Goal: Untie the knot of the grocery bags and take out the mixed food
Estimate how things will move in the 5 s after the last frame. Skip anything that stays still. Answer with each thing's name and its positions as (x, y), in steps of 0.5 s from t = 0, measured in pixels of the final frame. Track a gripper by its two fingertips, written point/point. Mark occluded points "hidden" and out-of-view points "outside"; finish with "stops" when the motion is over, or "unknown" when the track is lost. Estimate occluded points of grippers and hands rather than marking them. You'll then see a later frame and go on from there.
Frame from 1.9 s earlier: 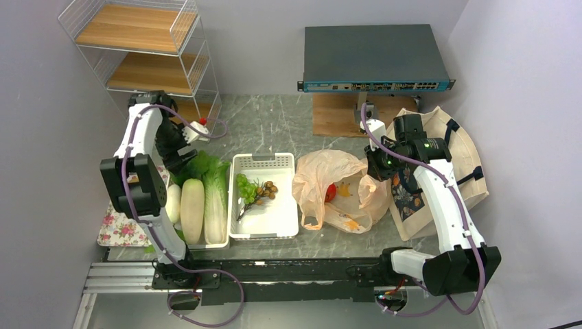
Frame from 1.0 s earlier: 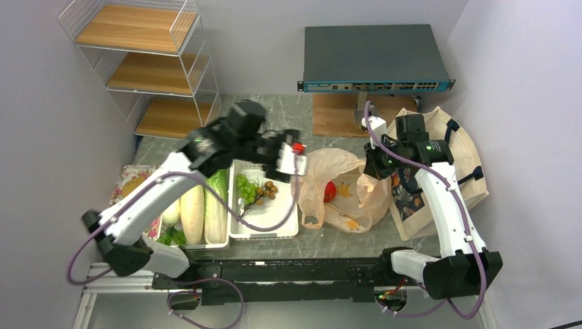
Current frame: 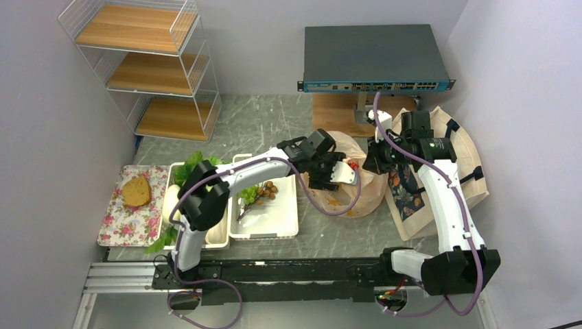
peach plastic grocery bag: (345, 175) (343, 174) (343, 170) (341, 171) (340, 173) (342, 173) (342, 174) (341, 173) (340, 170) (335, 163) (329, 162)
round red fruit: hidden hidden (333, 170) hidden (333, 190) (334, 188) (334, 185) (333, 184) (331, 181) (309, 179) (276, 195)
robot's left gripper: (332, 169)/(328, 188) (333, 167)/(331, 188) (333, 150)/(334, 173) (332, 165)/(330, 187) (339, 189)/(334, 212) (340, 157)/(339, 181) (335, 176)/(335, 199) (335, 178)/(338, 201) (328, 181)/(331, 198) (313, 167)/(314, 188) (275, 191)/(273, 212)

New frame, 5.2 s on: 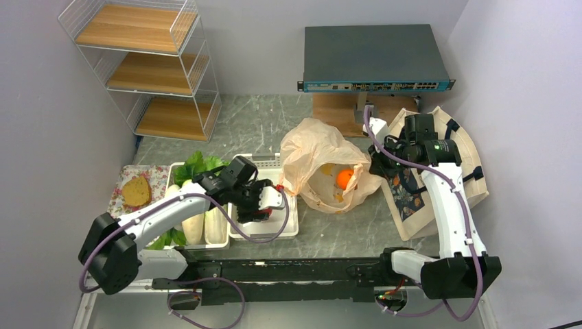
peach plastic grocery bag: (328, 165) (329, 172) (331, 177) (333, 171) (335, 166) (341, 174) (340, 179) (335, 178) (333, 177) stops
round red fruit: (263, 212) (264, 218) (265, 224) stops
orange: (346, 179) (348, 182) (350, 185) hidden hidden hidden hidden hidden (299, 175) (260, 197) (260, 201)
robot's left gripper: (262, 201)/(260, 220) (269, 185)/(264, 214) (345, 201)/(341, 209) (351, 180)/(344, 203) (360, 173)/(354, 197) (366, 180)/(357, 200) (357, 193)/(349, 211) (359, 186)/(353, 209) (288, 150)/(291, 174) (260, 182)/(262, 205) (296, 136)/(296, 169)
robot's right gripper: (370, 171)/(370, 171) (375, 185)/(375, 185) (369, 184)/(369, 184) (366, 184)/(366, 184) (366, 184)/(366, 184) (374, 182)/(374, 182) (369, 187)/(369, 187) (365, 187)/(365, 187) (363, 184)/(363, 184) (364, 182)/(364, 182) (364, 178)/(364, 178)

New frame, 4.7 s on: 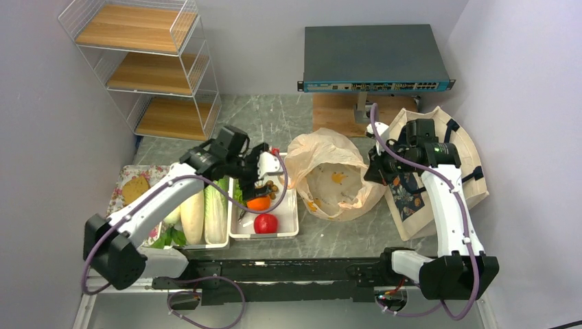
peach plastic grocery bag: (335, 175) (330, 173) (326, 171) (311, 142) (306, 81) (331, 40) (362, 49) (396, 80) (423, 108) (357, 88) (315, 118)
canvas tote bag with navy handles: (433, 173) (430, 173) (428, 173) (427, 173) (422, 176) (399, 194) (391, 200) stops
robot's left gripper: (266, 169)/(268, 196) (327, 138)/(324, 168) (319, 150)/(319, 150) (303, 111)/(303, 111) (280, 29)/(280, 29) outside outside (402, 37)/(414, 60) (335, 18)/(360, 53) (318, 81)/(326, 118) (317, 94)/(317, 94)
robot's right gripper: (365, 178)/(365, 178) (364, 179)/(364, 179) (374, 157)/(397, 142) (417, 155)/(447, 150) (403, 165)/(403, 165) (363, 180)/(364, 180) (345, 197)/(345, 197) (342, 202)/(342, 202) (343, 200)/(343, 200) (345, 195)/(345, 195) (340, 197)/(351, 172)

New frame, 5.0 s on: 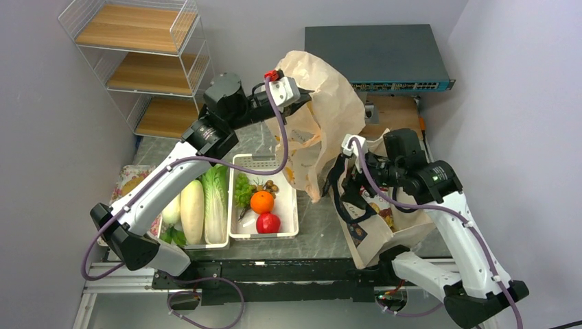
peach plastic grocery bag: (316, 118) (302, 112) (286, 132) (298, 118) (380, 55) (492, 87) (449, 157) (430, 170) stops
canvas tote bag with navy handles: (387, 200) (385, 199) (385, 199) (385, 198) (385, 197) (385, 197) (385, 197) (385, 197) (372, 195) (356, 193) (357, 194)
Chuba cassava chips bag: (374, 201) (372, 199) (372, 199) (372, 199) (372, 199) (372, 199) (372, 199) (372, 199) (366, 197) (358, 194) (362, 193)
robot's left gripper: (317, 95)/(317, 95) (299, 89)/(299, 89) (293, 118)/(293, 118) (241, 53)/(265, 87) (233, 55)/(257, 83) (303, 120)/(309, 150) (322, 135)/(322, 168) (372, 161)/(367, 186) (334, 198)/(333, 201) (327, 195)/(322, 211) (339, 188)/(332, 211)
robot's right gripper: (340, 198)/(350, 174) (336, 155)/(355, 127) (292, 146)/(298, 108) (306, 101)/(306, 101) (443, 32)/(443, 32) (491, 81)/(491, 81) (451, 133)/(484, 129) (408, 163)/(436, 156) (405, 177)/(407, 177) (369, 158)/(369, 158) (370, 166)/(370, 165)

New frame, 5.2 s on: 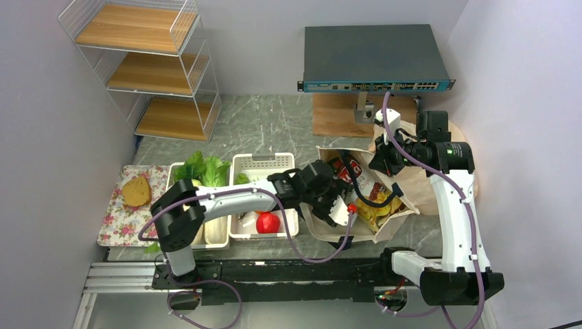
Chuba cassava chips bag: (364, 193) (363, 194) (359, 196) (342, 180) (242, 138) (154, 109) (118, 111) (113, 111) (104, 102) (84, 86) (89, 84)
robot's left gripper: (347, 189)/(337, 211) (354, 182)/(343, 205) (349, 190)/(349, 190) (332, 170)/(332, 170) (233, 113)/(233, 114) (122, 129)/(123, 129) (104, 108)/(105, 108) (115, 76)/(115, 76) (106, 94)/(106, 94) (80, 58)/(80, 58) (80, 49)/(80, 49)

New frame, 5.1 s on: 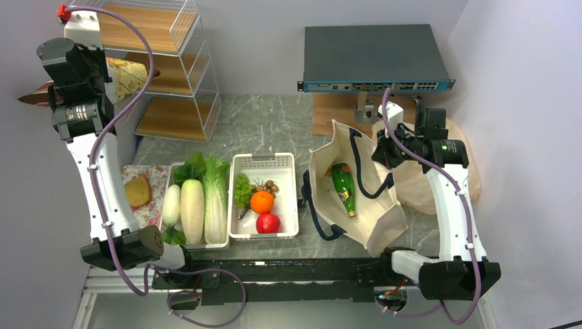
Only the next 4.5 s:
canvas tote bag with navy handles: (356, 188) (357, 188) (357, 187) (357, 187) (357, 187) (357, 190) (354, 194) (352, 199) stops
Chuba cassava chips bag: (91, 84) (105, 82) (128, 76) (144, 68) stops
robot's left gripper: (87, 56)/(87, 56) (98, 51)/(98, 51) (138, 65)/(138, 65) (152, 60)/(154, 60) (126, 72)/(158, 73) (245, 114)/(256, 142) (351, 191)/(348, 195) (357, 194)/(338, 208) (353, 192)/(344, 200) (343, 177)/(341, 192)
robot's right gripper: (373, 157)/(373, 157) (372, 157)/(373, 157) (373, 156)/(373, 156) (374, 157)/(374, 157) (375, 156)/(375, 156) (368, 162)/(368, 162) (363, 175)/(364, 175) (356, 173)/(356, 173) stops

